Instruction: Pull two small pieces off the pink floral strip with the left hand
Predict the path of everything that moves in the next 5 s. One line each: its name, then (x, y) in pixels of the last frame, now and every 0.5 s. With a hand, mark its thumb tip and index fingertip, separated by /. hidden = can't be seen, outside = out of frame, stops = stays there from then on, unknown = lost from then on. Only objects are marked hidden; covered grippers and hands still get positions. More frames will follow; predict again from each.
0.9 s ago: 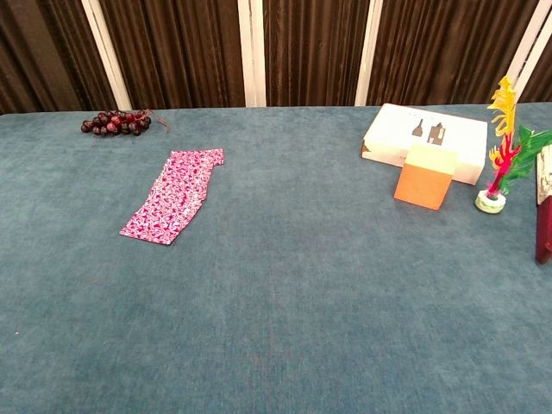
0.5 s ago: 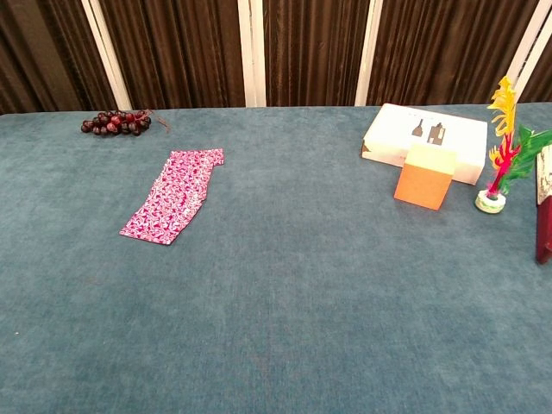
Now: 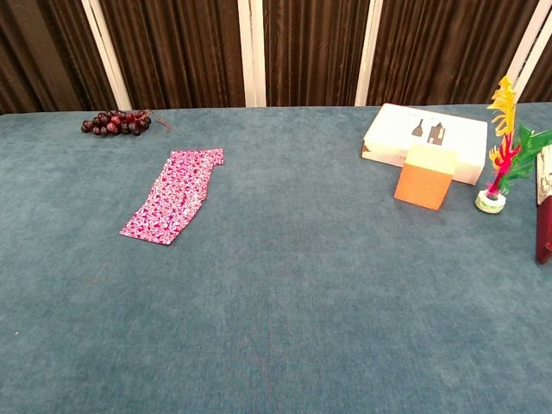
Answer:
pink floral card: (154, 227) (154, 227) (154, 227) (154, 227) (154, 227) (154, 227) (154, 227) (151, 230) (134, 248) (110, 267) (97, 273)
left robot hand: outside outside outside (5, 168)/(57, 144) (78, 207)/(132, 189) (102, 220)/(144, 203) (110, 235)/(148, 219) (105, 248)/(145, 227) (81, 266)/(127, 246) (51, 279)/(105, 261) (56, 254)/(107, 241)

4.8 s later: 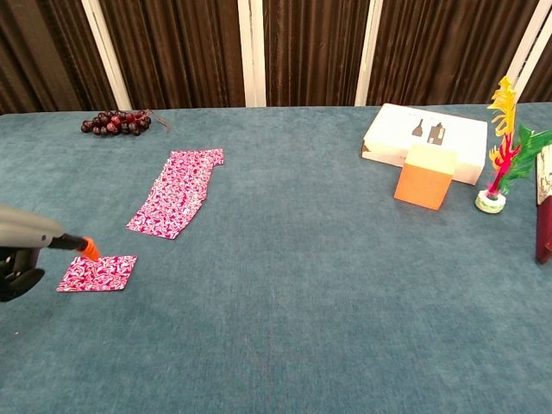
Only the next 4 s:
pink floral card: (160, 222) (160, 222) (160, 222) (159, 222) (145, 221) (122, 220) (87, 217) (83, 221) (82, 223)
left robot hand: (42, 272)/(97, 259) (76, 228)/(123, 214) (106, 221)/(147, 207) (114, 232)/(151, 219) (96, 239)/(134, 224) (70, 246)/(111, 226) (34, 243)/(78, 223) (32, 225)/(77, 209) (13, 179)/(60, 165)

